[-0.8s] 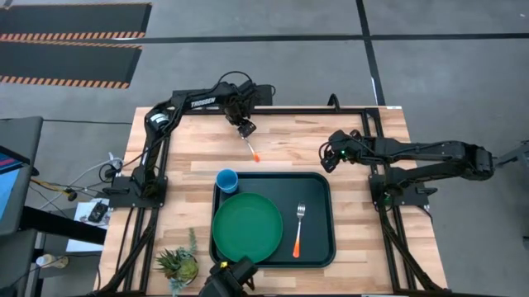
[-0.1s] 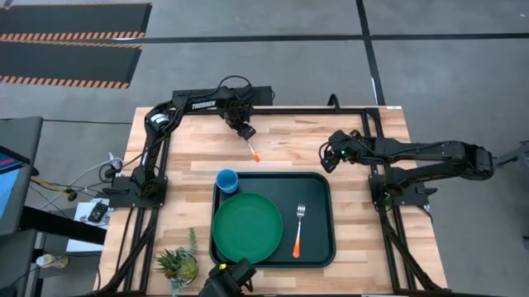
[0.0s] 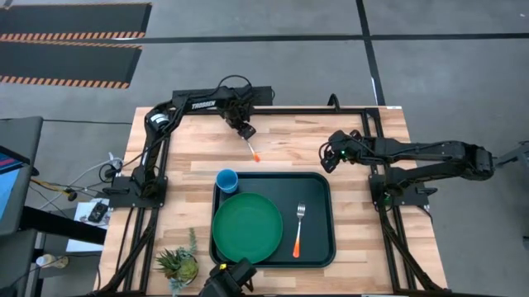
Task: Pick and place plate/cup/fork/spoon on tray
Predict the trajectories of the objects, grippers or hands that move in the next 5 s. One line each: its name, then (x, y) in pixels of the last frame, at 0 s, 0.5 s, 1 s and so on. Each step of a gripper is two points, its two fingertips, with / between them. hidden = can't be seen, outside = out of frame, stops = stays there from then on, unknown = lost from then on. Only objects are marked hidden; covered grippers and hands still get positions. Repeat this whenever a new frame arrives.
spoon with orange handle: (250, 146) (245, 146) (245, 146) (267, 149) (304, 177) (312, 203) (320, 229) (318, 231) stops
robot's left gripper: (240, 130)/(245, 135) (241, 129)/(243, 131) (243, 129)/(244, 129) (267, 122)/(267, 122) (308, 152)/(308, 152) (324, 187)/(324, 187) (324, 206)/(324, 206) (320, 210)/(320, 210) stops
robot's right gripper: (324, 152)/(332, 145) (323, 152)/(332, 144) (323, 152)/(332, 144) (324, 145)/(333, 138) (346, 129)/(353, 122) (354, 132)/(362, 125) stops

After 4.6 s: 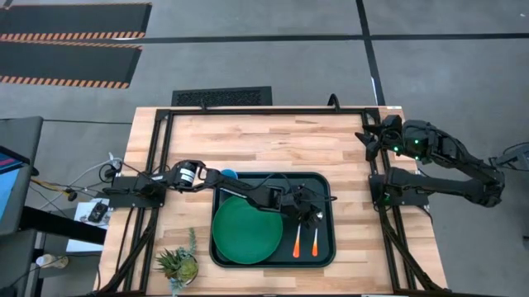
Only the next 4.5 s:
robot's left gripper: (320, 210)/(320, 210) (318, 209)/(320, 212) (326, 199)/(327, 203) (276, 136)/(277, 142) (208, 138)/(209, 143) (202, 157)/(203, 161) (208, 167)/(207, 171) stops
robot's right gripper: (355, 134)/(362, 127) (355, 134)/(362, 127) (355, 133)/(362, 125) (352, 135)/(356, 125) (366, 139)/(367, 129) (335, 155)/(336, 145) (328, 169)/(329, 161) stops

